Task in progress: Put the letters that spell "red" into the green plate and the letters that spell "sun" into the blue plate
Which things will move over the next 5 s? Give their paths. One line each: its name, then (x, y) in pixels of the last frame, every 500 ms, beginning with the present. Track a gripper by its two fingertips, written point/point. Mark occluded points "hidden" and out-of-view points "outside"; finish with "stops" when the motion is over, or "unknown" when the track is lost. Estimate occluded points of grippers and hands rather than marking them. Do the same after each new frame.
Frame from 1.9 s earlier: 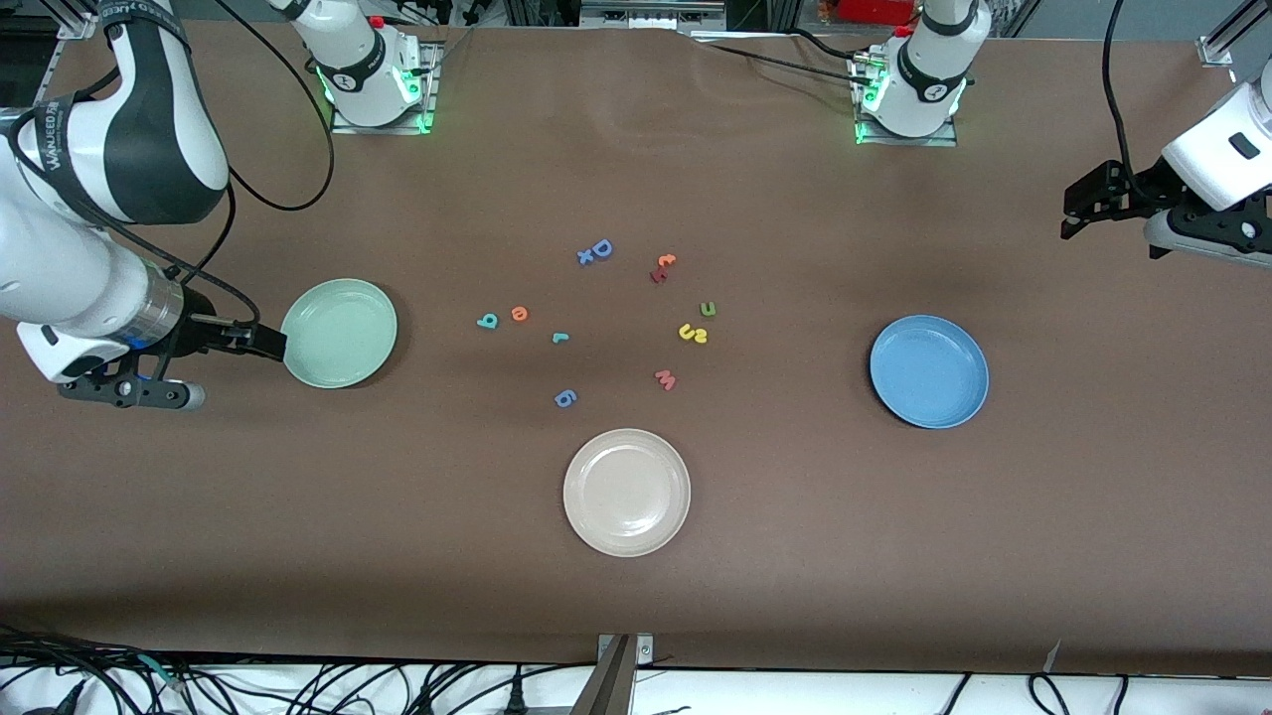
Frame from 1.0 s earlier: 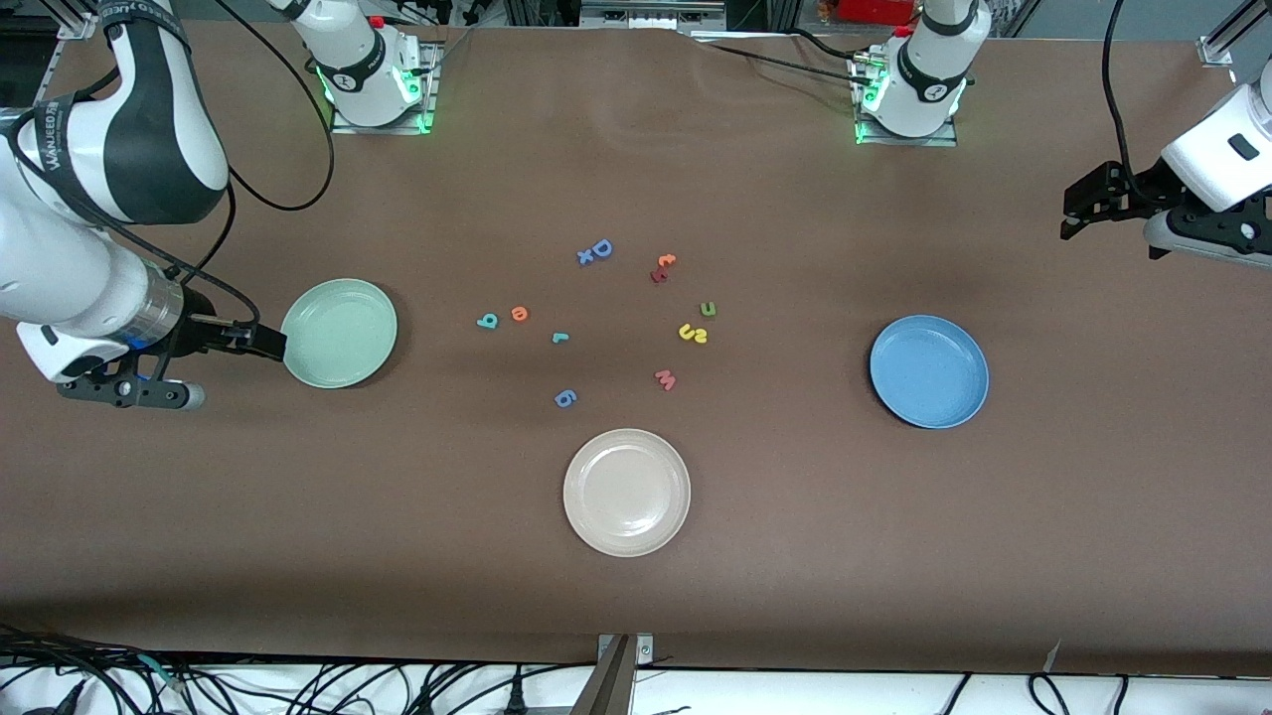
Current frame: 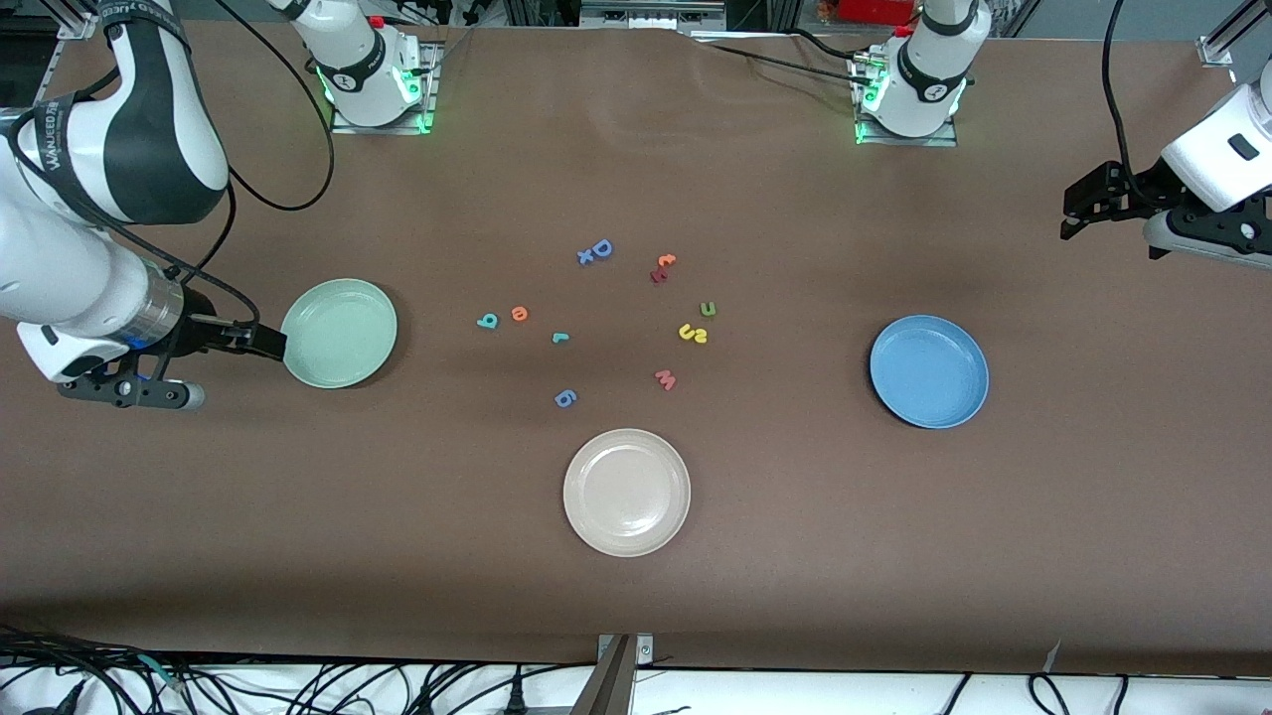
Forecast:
robot's left gripper: (1065, 232)/(1146, 250) (1064, 233)/(1145, 251) (1060, 236)/(1140, 254) (1054, 241)/(1133, 260) (1054, 241)/(1132, 259) (1048, 239)/(1126, 258) (1040, 238)/(1117, 258) (1030, 237)/(1106, 257) (1031, 236)/(1106, 256) (1029, 236)/(1104, 256) (903, 249)/(972, 267)

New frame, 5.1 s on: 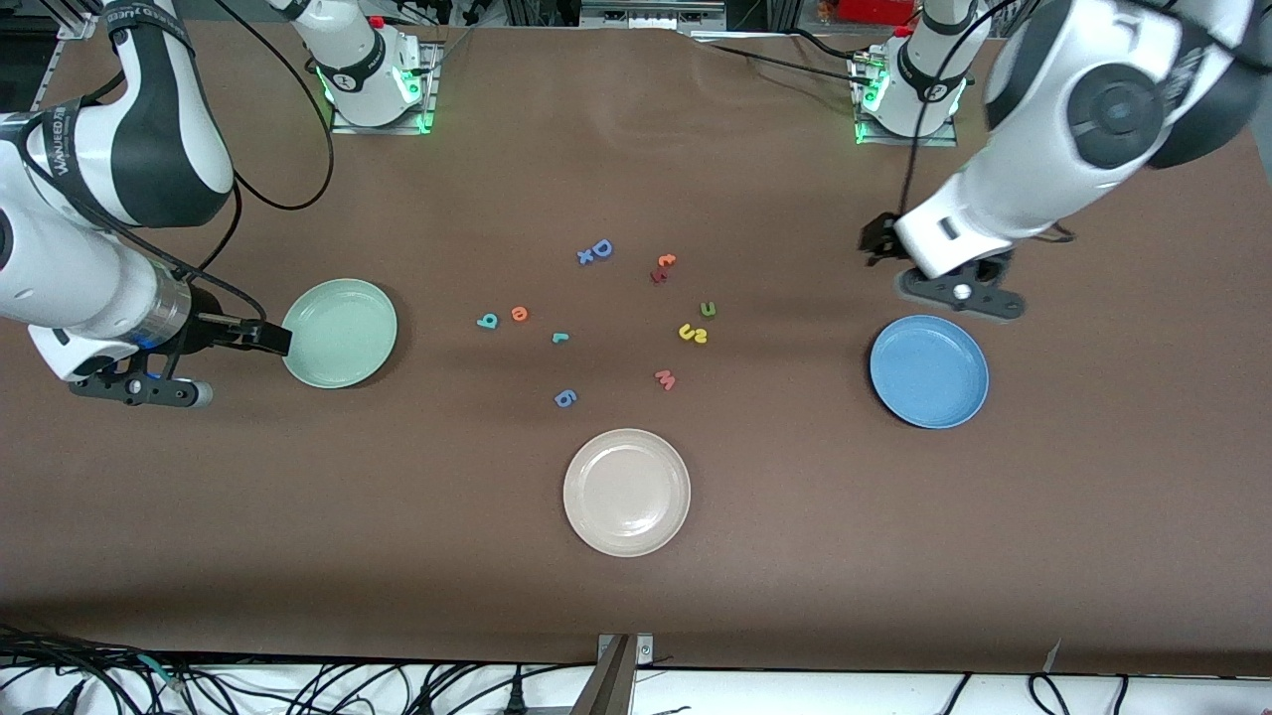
robot's left gripper: (871, 259)/(939, 276) (748, 284)/(809, 294) (694, 309)/(748, 313) (685, 299)/(734, 302) (694, 301)/(733, 306) (689, 308)/(725, 312) (696, 310)/(718, 312) (708, 304)/(722, 305) (756, 315)/(772, 318) (850, 359)/(865, 364) (915, 374)/(931, 382)
robot's right gripper: (217, 341)/(285, 349) (265, 328)/(329, 344) (357, 319)/(414, 340) (437, 311)/(484, 332) (468, 297)/(509, 316) (475, 307)/(505, 320) (476, 306)/(506, 319) (474, 310)/(503, 324) (476, 314)/(501, 324) (484, 317)/(496, 323) (472, 318)/(485, 323)

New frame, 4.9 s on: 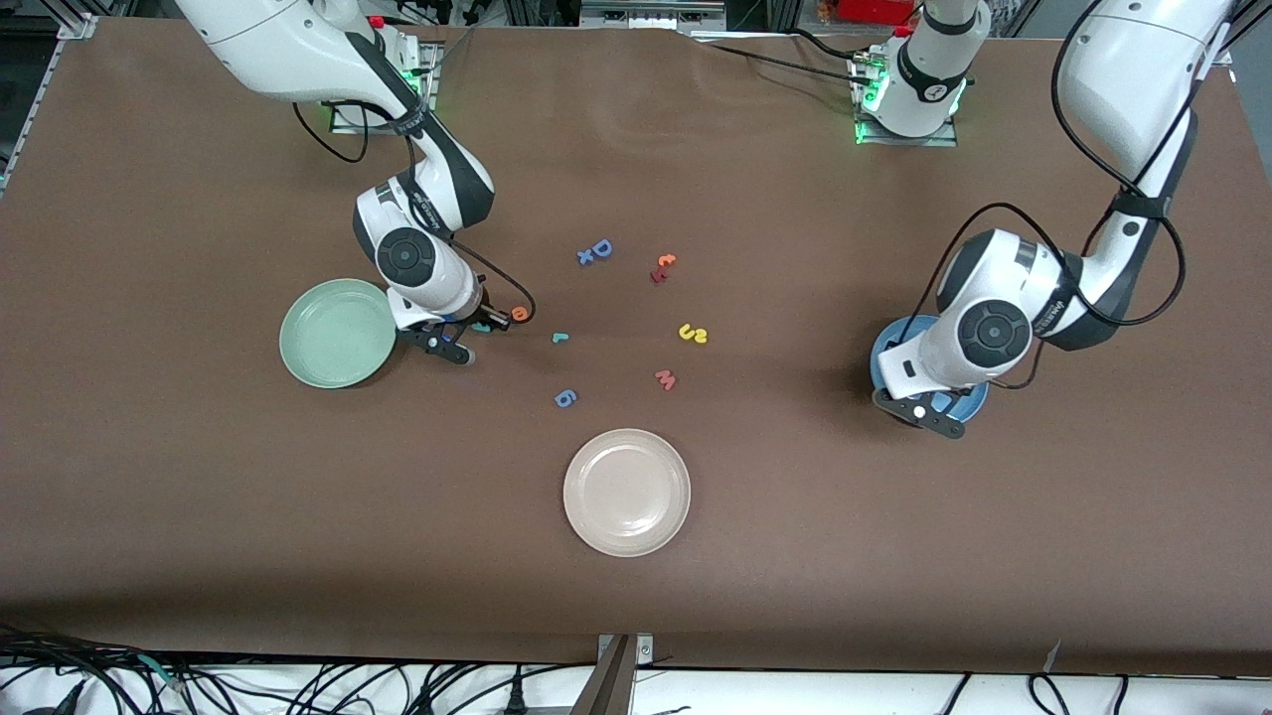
teal letter d: (481, 324) hidden hidden hidden hidden (312, 334) stops
robot's left gripper: (907, 372)/(921, 379) (890, 367)/(930, 387) (835, 350)/(877, 387) (769, 331)/(795, 377) (732, 320)/(748, 367) (703, 320)/(709, 360) (697, 322)/(700, 353) (697, 331)/(699, 345) (731, 356)/(733, 370) (807, 367)/(811, 382) (887, 364)/(894, 378)
robot's right gripper: (482, 317)/(494, 323) (410, 317)/(424, 322) (314, 317)/(329, 320) (297, 327)/(312, 329) (284, 330)/(330, 334) (354, 316)/(404, 330) (444, 295)/(490, 318) (491, 293)/(534, 315) (497, 299)/(531, 315) stops

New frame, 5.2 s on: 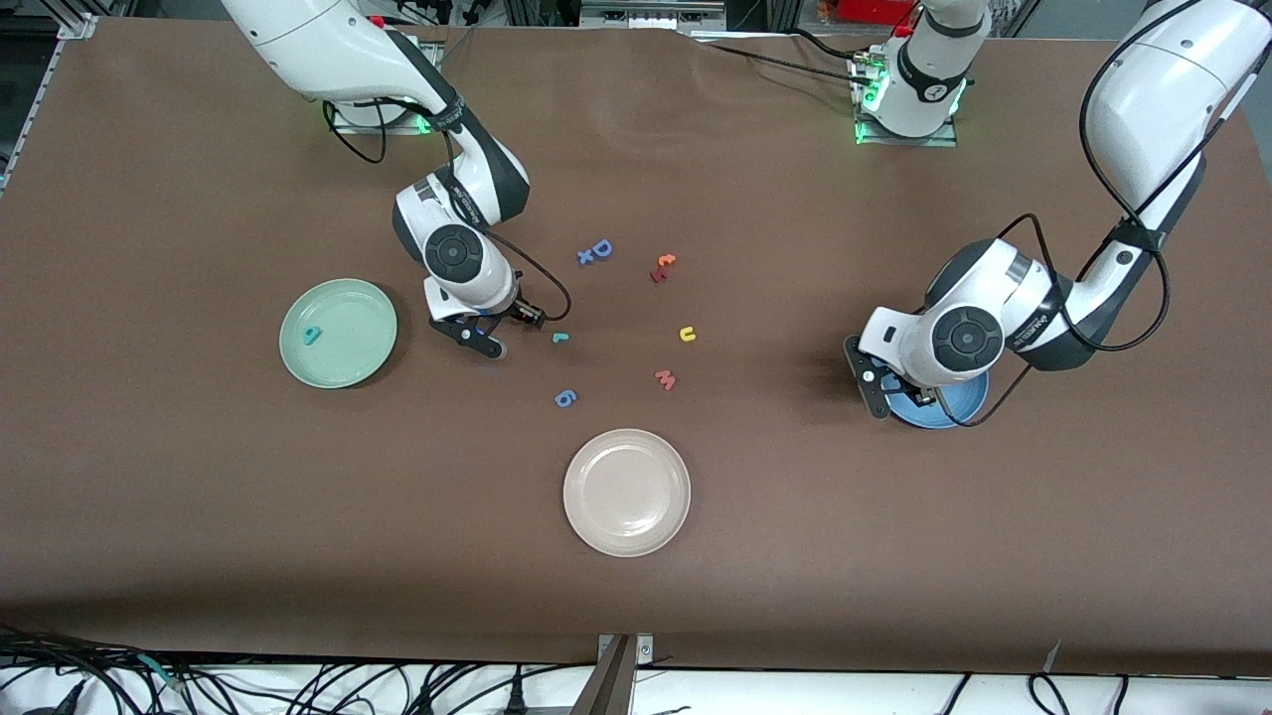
robot's left gripper: (894, 360)/(900, 375) (892, 355)/(897, 370) (889, 347)/(904, 386) (845, 334)/(862, 385) (749, 319)/(760, 368) (686, 310)/(699, 354) (680, 310)/(693, 353) (679, 315)/(688, 348) (686, 330)/(690, 343) (751, 337)/(755, 351) (852, 353)/(856, 367)
robot's right gripper: (501, 304)/(530, 318) (502, 305)/(531, 320) (506, 307)/(530, 320) (510, 310)/(524, 317) (500, 309)/(515, 317) (385, 326)/(403, 331) (336, 317)/(353, 319) (327, 315)/(365, 321) (401, 312)/(450, 329) (480, 312)/(525, 337) (522, 321)/(561, 348)

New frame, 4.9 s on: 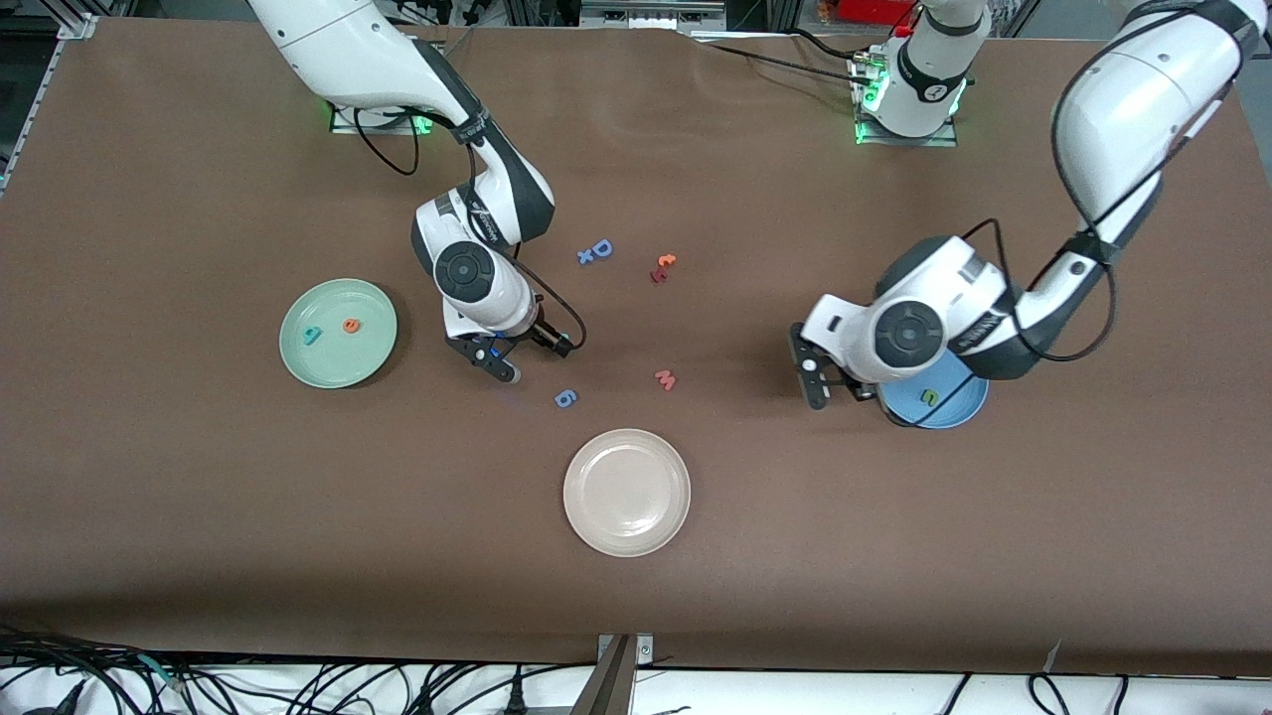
teal letter r: (560, 338) hidden hidden hidden hidden hidden hidden hidden hidden hidden (378, 312)
robot's left gripper: (842, 352)/(846, 366) (898, 349)/(902, 363) (920, 343)/(925, 359) (912, 327)/(924, 374) (920, 316)/(936, 371) (924, 301)/(955, 358) (911, 280)/(961, 333) (938, 276)/(1002, 317) (1034, 326)/(1110, 349) (1037, 291)/(1119, 296) (1050, 282)/(1132, 285)
robot's right gripper: (521, 320)/(561, 347) (536, 319)/(573, 343) (544, 320)/(572, 339) (553, 327)/(568, 337) (558, 330)/(563, 333) (554, 330)/(559, 333) (460, 321)/(466, 324) (376, 313)/(382, 315) (362, 305)/(368, 307) (347, 307)/(380, 315) (307, 310)/(362, 323)

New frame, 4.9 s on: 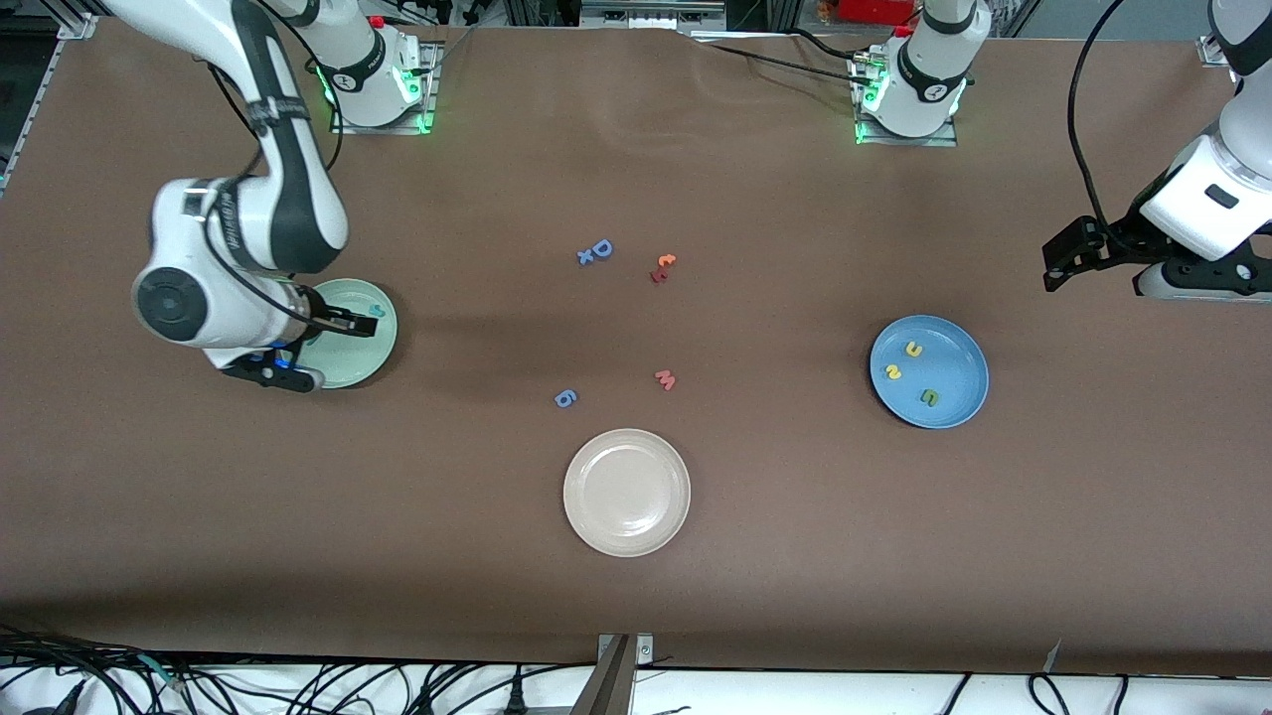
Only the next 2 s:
robot's left gripper: (1048, 283)/(1130, 287) (1050, 267)/(1131, 270) (1031, 258)/(1111, 264) stops
robot's right gripper: (315, 311)/(369, 324) (246, 294)/(311, 310) (180, 293)/(252, 305) (177, 304)/(249, 311) (171, 315)/(243, 321)

